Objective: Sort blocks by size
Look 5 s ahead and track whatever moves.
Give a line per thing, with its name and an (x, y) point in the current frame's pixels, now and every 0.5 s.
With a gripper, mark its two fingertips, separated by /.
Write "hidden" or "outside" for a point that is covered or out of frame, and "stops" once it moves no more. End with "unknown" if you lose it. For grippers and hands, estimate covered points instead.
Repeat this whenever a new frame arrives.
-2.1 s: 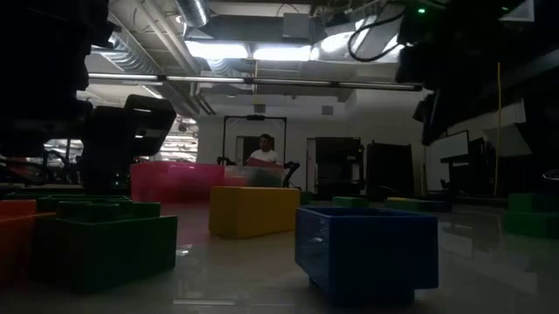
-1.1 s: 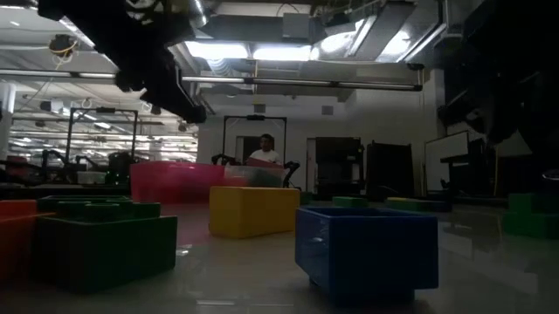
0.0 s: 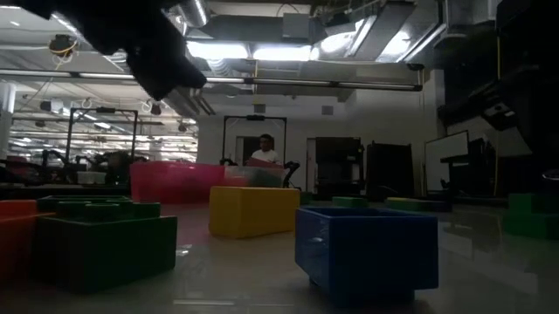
yellow block: (254, 211) (254, 211) (254, 211) (254, 211) (262, 203) (270, 194) (279, 186) (262, 116) (230, 155) hidden hidden
robot's left gripper: (200, 82)/(182, 51) (236, 136)/(227, 125) (272, 146)/(283, 136) (262, 167)/(276, 157) (258, 182)/(275, 169) (258, 214)/(274, 208) (279, 195)/(285, 195) (260, 120)/(267, 121) (227, 161)/(234, 162) (232, 162)/(242, 164) (232, 161)/(243, 164)
robot's right gripper: outside/(541, 131) (557, 114)/(512, 133) (556, 115)/(512, 134) (557, 115)/(512, 134) (557, 115)/(512, 134) (556, 115)/(512, 133) (550, 115)/(508, 133) (550, 115)/(507, 133) (550, 116)/(507, 133) (550, 116)/(507, 133) outside/(516, 142)

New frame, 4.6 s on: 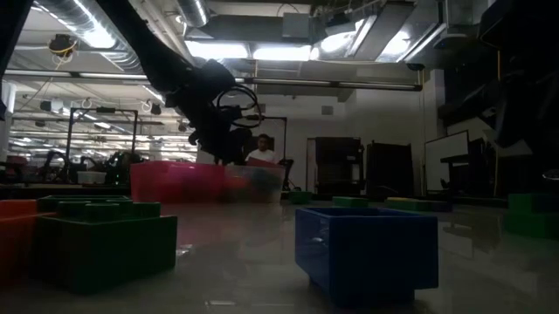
flat green block: (532, 224) (532, 224) (532, 225) (532, 227) (531, 227) (530, 227) (474, 209) (351, 156) (273, 126) (237, 143) hidden
robot's left gripper: (232, 161)/(243, 164) (232, 161)/(243, 164) (231, 162)/(242, 164) (231, 162)/(242, 164) (231, 162)/(242, 164) (231, 162)/(242, 164) (243, 130)/(253, 132) (240, 88)/(249, 86) (239, 80)/(242, 72) (221, 81)/(218, 70) (211, 79)/(207, 66)
robot's right gripper: (552, 116)/(508, 133) outside/(519, 155) outside/(539, 219) outside/(533, 213) outside/(539, 200) outside/(545, 239) (534, 233)/(499, 230) (329, 141)/(325, 139) (268, 105)/(272, 105) (238, 146)/(243, 143) (239, 148)/(247, 144)

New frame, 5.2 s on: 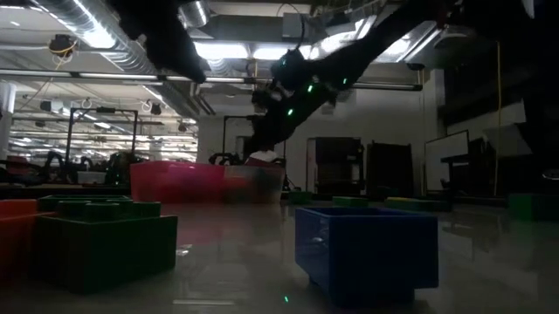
orange block: (16, 220) (16, 220) (16, 220) (18, 220) (20, 220) (65, 80) (201, 85) hidden hidden hidden hidden
green block: (85, 214) (85, 214) (85, 214) (87, 214) (88, 214) (101, 213) stops
robot's left gripper: (202, 80)/(197, 63) (138, 90)/(95, 44) outside outside outside (15, 125)/outside (218, 84)/(220, 85) (217, 133)/(225, 134) (218, 161)/(229, 163) stops
robot's right gripper: (246, 146)/(254, 144) (295, 116)/(298, 118) (319, 111)/(319, 122) (321, 90)/(313, 105) (360, 60)/(334, 85) (488, 80)/(413, 116) (489, 112)/(403, 130) (416, 91)/(358, 111) (386, 117)/(335, 138) (428, 87)/(342, 140) (390, 100)/(308, 153)

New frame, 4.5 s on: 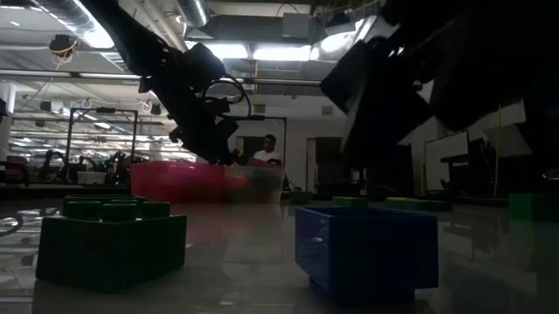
large blue block: (367, 254) (375, 256) (384, 258) (390, 260) (376, 257) (348, 245) (272, 178) (196, 111) hidden hidden hidden
robot's left gripper: (216, 162)/(229, 164) (216, 162)/(229, 164) (217, 163)/(230, 164) (218, 163)/(231, 164) (219, 163)/(231, 164) (223, 158)/(235, 159) (224, 118)/(234, 117) (167, 101)/(171, 95) (165, 106)/(166, 98) (168, 105)/(167, 94) (154, 103)/(108, 85)
robot's right gripper: (428, 87)/(342, 140) (390, 100)/(308, 153) (363, 122)/(291, 172) (367, 175)/(294, 205) (380, 225)/(317, 236) (345, 215)/(311, 226) (227, 170)/(223, 177) (193, 103)/(198, 104) (208, 92)/(216, 95) (213, 81)/(221, 86) (285, 45)/(287, 54)

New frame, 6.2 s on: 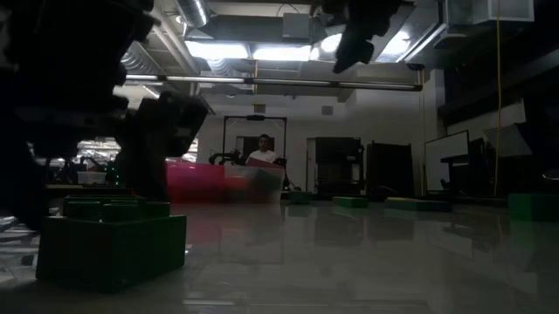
green block: (104, 213) (162, 194) (226, 134) (213, 122) (183, 142) hidden hidden hidden hidden hidden hidden
flat dark blue block: (433, 206) (433, 206) (433, 206) (433, 206) (433, 206) (433, 206) (435, 206) (410, 188) (345, 143) hidden hidden
flat green block: (409, 206) (409, 206) (409, 206) (409, 206) (409, 206) (409, 206) (409, 206) (403, 206) (389, 205) (383, 205) (383, 205)
robot's left gripper: (151, 210)/(41, 224) (169, 210)/(127, 213) (265, 118)/(256, 112) (206, 124)/(208, 126) (185, 147)/(189, 150) (180, 157)/(185, 161) (176, 156)/(185, 162) (175, 156)/(185, 161) (176, 156)/(186, 161) (182, 155)/(192, 159) (191, 151)/(201, 155)
robot's right gripper: (338, 47)/(336, 62) (396, 67)/(385, 76) (411, 111)/(404, 115) (416, 168)/(420, 169) (433, 187)/(442, 188) (433, 187)/(443, 189) (437, 195)/(446, 193) (438, 207)/(445, 205) (386, 166)/(391, 167) (285, 111)/(290, 115) (238, 141)/(244, 144)

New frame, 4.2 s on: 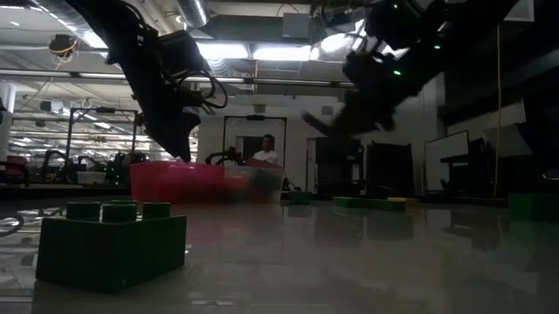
green four-stud block: (112, 246) (112, 246) (112, 246) (112, 246) (112, 246) (112, 246) (112, 246) (112, 246) (112, 246) (130, 245) (158, 242)
robot's left gripper: (177, 156)/(187, 161) (189, 151)/(199, 155) (192, 151)/(202, 154) (193, 150)/(203, 154) (201, 144)/(196, 132) (153, 26)/outside (25, 26)/outside (58, 117)/outside (8, 196)/outside outside (136, 162)/(123, 157)
robot's right gripper: (331, 130)/(336, 133) (262, 126)/(268, 129) (237, 144)/(243, 146) (233, 141)/(246, 146) (273, 116)/(281, 118) (303, 122)/(308, 125) (322, 132)/(326, 135) (322, 133)/(328, 136) (323, 133)/(329, 137) (328, 135)/(333, 139) (340, 139)/(340, 141)

